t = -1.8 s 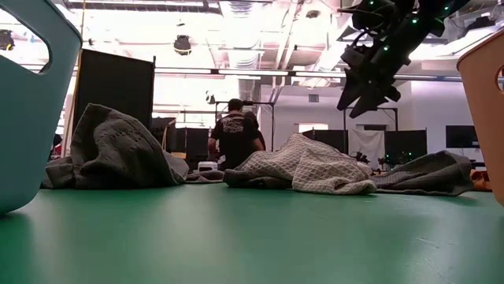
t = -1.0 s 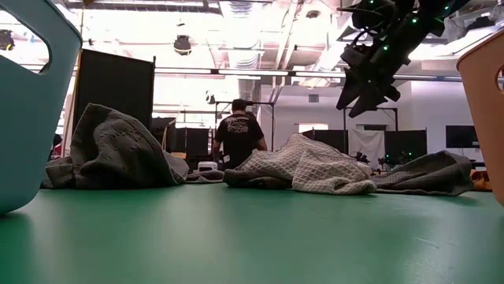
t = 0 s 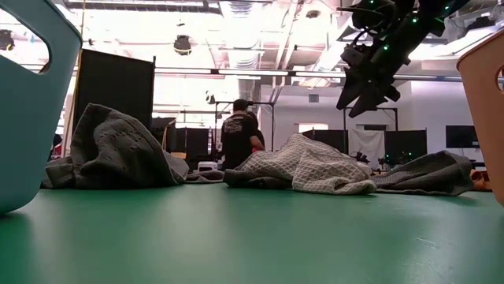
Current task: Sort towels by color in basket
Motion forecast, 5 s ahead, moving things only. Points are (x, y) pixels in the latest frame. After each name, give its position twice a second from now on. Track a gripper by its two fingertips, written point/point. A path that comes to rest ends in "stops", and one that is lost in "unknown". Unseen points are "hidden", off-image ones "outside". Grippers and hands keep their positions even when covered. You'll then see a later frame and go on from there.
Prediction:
blue plastic basket: (30, 103) (30, 103) (30, 103) (30, 102) (29, 100) (27, 97) (24, 93) (20, 86) stops
orange towel: hidden hidden (11, 44) (9, 63) hidden hidden hidden hidden hidden hidden hidden

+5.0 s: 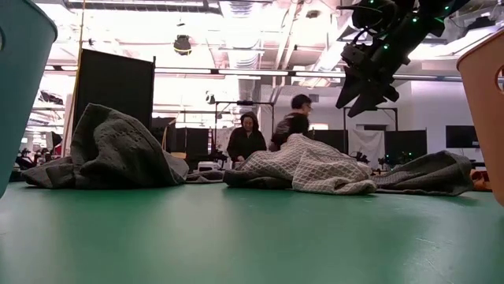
dark gray towel: (118, 154) (118, 154) (118, 154) (118, 154) (118, 154) (118, 154) (116, 158) (114, 161) (113, 165) (122, 141) (131, 117)
robot's left gripper: outside outside outside outside outside (62, 13)/outside (132, 72)/(140, 50) (139, 119)/(118, 118) (109, 166)/(82, 170) (111, 137)/(109, 136) outside
robot's right gripper: (337, 108)/(349, 116) (336, 106)/(348, 115) (336, 105)/(347, 114) (336, 105)/(347, 114) (334, 103)/(345, 112) (336, 106)/(348, 114) (329, 99)/(340, 109) (329, 93)/(339, 106) stops

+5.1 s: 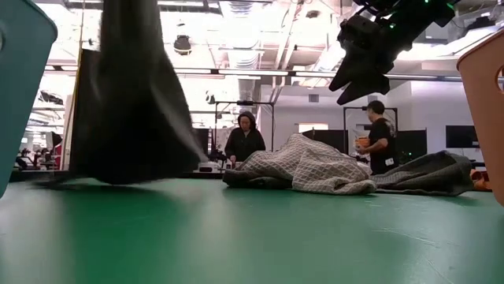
dark gray towel: (132, 112) (94, 61) (65, 29) (58, 21) (56, 18) (53, 20) (45, 39) (37, 59) (30, 63) hidden (17, 51)
robot's right gripper: (330, 90)/(338, 103) (332, 95)/(341, 107) (338, 110)/(353, 121) (340, 112)/(361, 125) (343, 114)/(363, 127) (343, 114)/(363, 127) stops

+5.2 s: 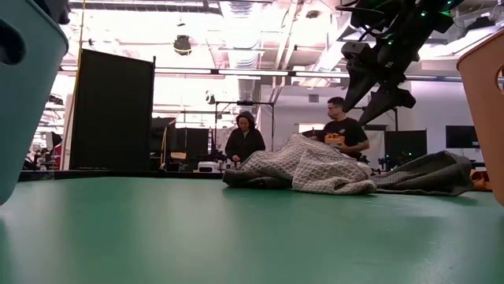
blue plastic basket: (23, 92) (24, 96) (20, 88) (19, 87) (19, 87) (19, 87) (19, 87) (17, 78) (16, 72) (21, 88) (22, 91)
dark gray towel: (17, 51) (19, 57) (16, 61) (16, 62) (16, 62) (16, 62) (16, 62) (14, 63) hidden (16, 49) (16, 49)

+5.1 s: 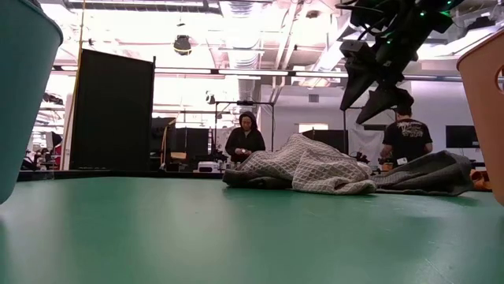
blue plastic basket: (22, 91) (22, 91) (22, 91) (22, 91) (22, 91) (22, 91) (22, 91) (20, 84) (16, 73) stops
robot's right gripper: (341, 110)/(357, 123) (332, 100)/(347, 115) (334, 94)/(348, 112) (334, 94)/(348, 112) (335, 95)/(348, 112) (347, 108)/(361, 121) (352, 114)/(367, 125) (352, 114)/(367, 125) (343, 108)/(357, 120) stops

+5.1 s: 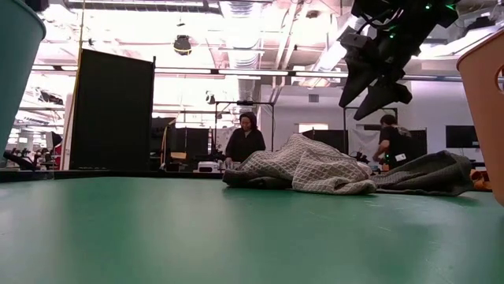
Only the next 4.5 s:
blue plastic basket: (15, 71) (31, 104) (37, 112) (36, 110) (36, 109) stops
robot's left gripper: outside outside outside outside outside outside (5, 19)/outside outside (13, 100)/outside outside

